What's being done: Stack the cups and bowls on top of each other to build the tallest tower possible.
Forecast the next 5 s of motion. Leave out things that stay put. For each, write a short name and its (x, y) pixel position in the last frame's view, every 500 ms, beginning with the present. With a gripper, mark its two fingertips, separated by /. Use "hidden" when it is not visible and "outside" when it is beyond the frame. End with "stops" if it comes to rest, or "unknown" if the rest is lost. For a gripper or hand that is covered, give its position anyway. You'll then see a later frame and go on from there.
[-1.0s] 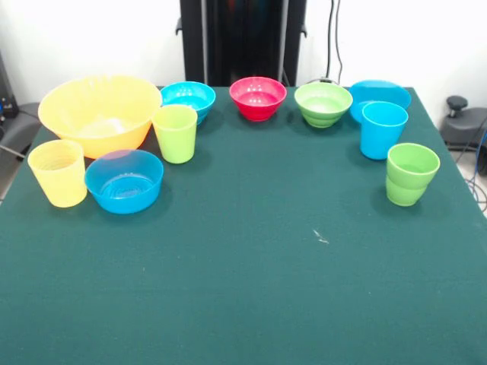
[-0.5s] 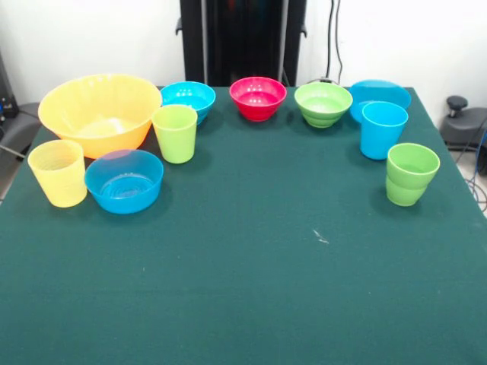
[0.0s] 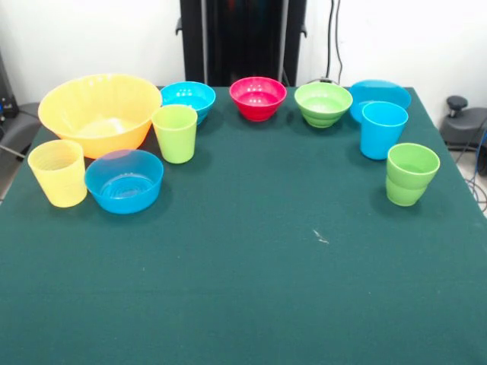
gripper: outside outside (413, 10)/(385, 9) (406, 21)/(378, 20) (397, 28)/(370, 26) (388, 35)/(363, 32) (373, 41)/(349, 37) (364, 57)/(342, 52) (348, 78)/(327, 74) (338, 88)/(318, 85) (333, 93)/(314, 91)

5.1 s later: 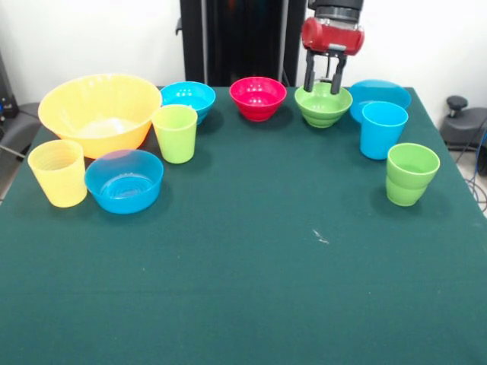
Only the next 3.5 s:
gripper: (333, 94)/(314, 92) (337, 98)/(318, 97) (339, 100)/(321, 100) (343, 102)/(324, 102) (347, 103)/(329, 103) (346, 105)/(328, 105) (348, 105)/(330, 106) (367, 102)/(350, 102)

